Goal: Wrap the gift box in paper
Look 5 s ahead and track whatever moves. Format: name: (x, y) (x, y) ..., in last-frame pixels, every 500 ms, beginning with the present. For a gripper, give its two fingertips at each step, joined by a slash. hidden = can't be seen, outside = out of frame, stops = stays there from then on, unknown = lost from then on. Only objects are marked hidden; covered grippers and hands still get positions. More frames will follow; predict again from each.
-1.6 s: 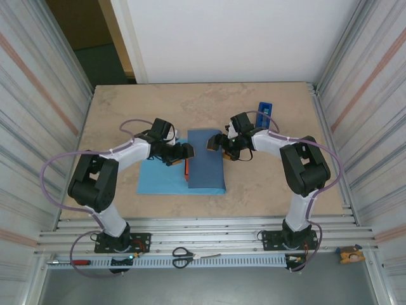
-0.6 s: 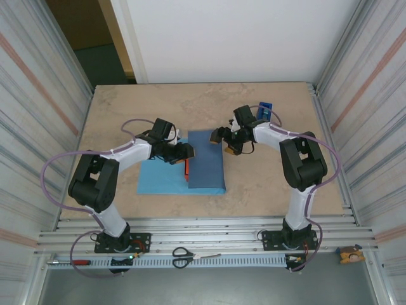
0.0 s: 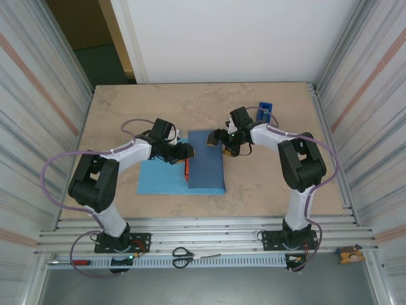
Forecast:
robot's left gripper: (186, 159)/(194, 156) (181, 161)/(194, 156) (142, 170)/(157, 161) (138, 182)/(153, 173) (143, 180)/(155, 172) (149, 169)/(160, 161) (156, 164)/(164, 155) (158, 151)/(166, 143) (147, 156)/(158, 146) (136, 193)/(148, 179) (139, 195)/(150, 182)

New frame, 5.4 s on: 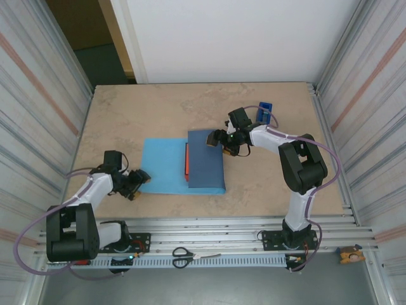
blue wrapping paper: (183, 164) (183, 163) (183, 163) (183, 163) (184, 162) (185, 161) (195, 160) (201, 160) (205, 160) (207, 161) (209, 162)
robot's left gripper: (140, 191)/(149, 180) (145, 177)/(152, 167) (149, 163)/(155, 154) (153, 167)/(157, 161) (153, 163)/(154, 161) (153, 161)/(153, 161) (176, 148)/(176, 148) (195, 151)/(196, 151) (204, 156)/(204, 156) (207, 161)/(207, 161) (207, 162)/(209, 161)

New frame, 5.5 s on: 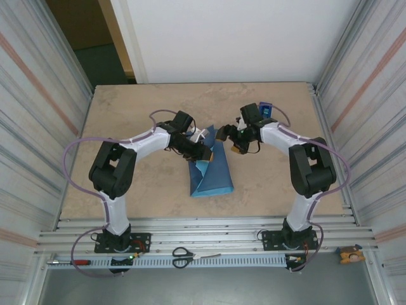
robot's left gripper: (208, 161)/(212, 161) (209, 161)/(217, 159) (209, 161)/(218, 159) (209, 161)/(218, 158) (191, 157)/(199, 155) (202, 180)/(204, 180) (208, 192)/(209, 192) (200, 180)/(203, 180) (201, 194)/(202, 194) (204, 187)/(204, 187) (201, 185)/(201, 185)
robot's right gripper: (217, 139)/(231, 148) (222, 136)/(235, 146) (213, 145)/(227, 153) (214, 150)/(226, 157) stops

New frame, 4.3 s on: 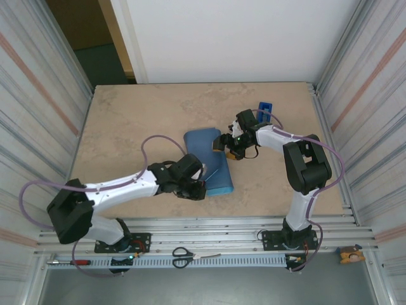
robot's left gripper: (203, 195)/(204, 196) (197, 177)/(198, 177) (203, 198)/(203, 198) (187, 158)/(198, 157) (189, 158)/(205, 154) (191, 159)/(205, 156) (192, 158)/(206, 156) (192, 158)/(207, 155) (188, 162)/(206, 158) (192, 162)/(208, 158) (193, 162)/(207, 159)
robot's right gripper: (214, 150)/(225, 156) (213, 150)/(225, 156) (213, 150)/(225, 156) (214, 150)/(225, 155) (213, 150)/(224, 156) (214, 150)/(226, 156) (218, 151)/(231, 158) (218, 157)/(227, 161) (218, 156)/(227, 161) (218, 156)/(227, 161) (221, 143)/(233, 150)

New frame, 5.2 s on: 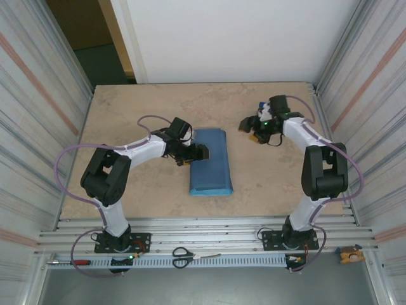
piece of clear tape: hidden (264, 121) (264, 121) (264, 121) (264, 121) (264, 121) (264, 126) (264, 131) (263, 135) stops
robot's right gripper: (239, 130)/(249, 137) (268, 117)/(271, 121) (267, 118)/(270, 122) (265, 120)/(267, 123) (265, 121)/(265, 122) (265, 121)/(265, 121) (266, 115)/(266, 115) (265, 131)/(265, 131) (262, 137)/(262, 137) (263, 141)/(263, 141) (266, 141)/(266, 141)

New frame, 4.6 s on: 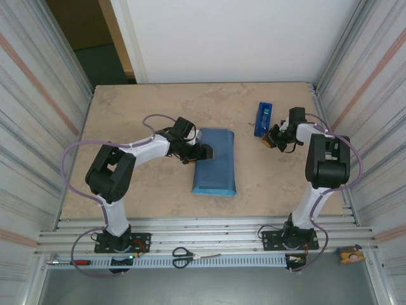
piece of clear tape: (263, 137) (264, 137) (265, 137) (267, 140) (264, 144) (248, 135) (228, 150) (226, 154) stops
robot's right gripper: (262, 141)/(263, 141) (266, 141)/(266, 141) (269, 141)/(269, 141) (267, 141)/(268, 141) (269, 144)/(269, 144) (247, 137)/(247, 137) (229, 153)/(229, 153) (228, 158)/(228, 158) (231, 164)/(231, 164) (228, 161)/(233, 163) (226, 159)/(233, 163)

